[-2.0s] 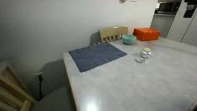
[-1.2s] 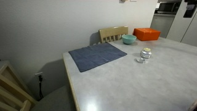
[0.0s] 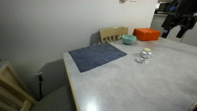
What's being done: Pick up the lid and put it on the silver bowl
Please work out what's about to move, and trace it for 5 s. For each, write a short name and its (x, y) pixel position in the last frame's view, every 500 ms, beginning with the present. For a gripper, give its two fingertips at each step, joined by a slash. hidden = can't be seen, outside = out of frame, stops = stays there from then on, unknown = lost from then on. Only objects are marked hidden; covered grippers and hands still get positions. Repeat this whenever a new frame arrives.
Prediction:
gripper: (177, 37)/(164, 37) (177, 40)/(164, 41) (163, 47)/(151, 48) (158, 50)/(146, 51) (159, 52)/(147, 52) (156, 58)/(144, 59) (150, 58)/(139, 59) (147, 61)/(136, 61) (145, 60)/(134, 61) (143, 60)/(135, 60) (153, 63)/(144, 65)

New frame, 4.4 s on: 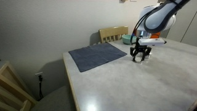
clear round lid: (139, 61) (143, 60) (148, 58) (146, 53) (148, 50) (147, 52) (147, 46) (147, 39) (151, 38) (153, 37) (152, 41)
gripper: (142, 60)/(134, 60) (150, 62)/(141, 64) (155, 58)/(148, 63) (148, 49)/(141, 53) (151, 45)/(144, 50) (149, 49)/(143, 53) (148, 43)/(141, 46) (149, 38)/(142, 39) (154, 37)/(146, 38) (156, 37)/(148, 36) (155, 43)/(147, 43)

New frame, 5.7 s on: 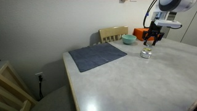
clear round lid: (149, 46) (148, 47) (147, 48) (147, 48) (147, 49) (147, 49) (147, 49) (146, 49) (147, 50) stops
gripper: (153, 45)/(145, 45) (152, 47)/(144, 46) (151, 48)/(143, 47) (150, 48)/(143, 48) (150, 48)/(142, 48) (150, 49)/(143, 48) (150, 49)/(143, 48) (150, 49)/(142, 48) (151, 51)/(143, 49) stops

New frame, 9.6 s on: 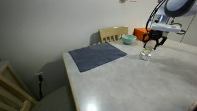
clear round lid: (149, 48) (149, 49) (148, 49) (147, 50) (147, 50) stops
gripper: (154, 49)/(145, 47) (154, 49)/(145, 48) (153, 51)/(144, 50) (151, 51)/(142, 49) stops

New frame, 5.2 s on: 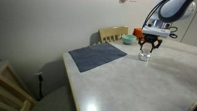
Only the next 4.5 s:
clear round lid: (146, 51) (145, 50) (145, 50) (145, 51) (147, 51) (148, 52) (150, 52) (151, 52) (151, 52) (150, 51)
gripper: (150, 52)/(141, 50) (149, 51)/(140, 49) (149, 51)/(140, 49) (149, 51)/(140, 49) (151, 52)/(142, 50) (153, 53)/(144, 50) (154, 52)/(145, 49) (156, 54)/(146, 51) (156, 54)/(147, 51) (154, 52)/(145, 49)

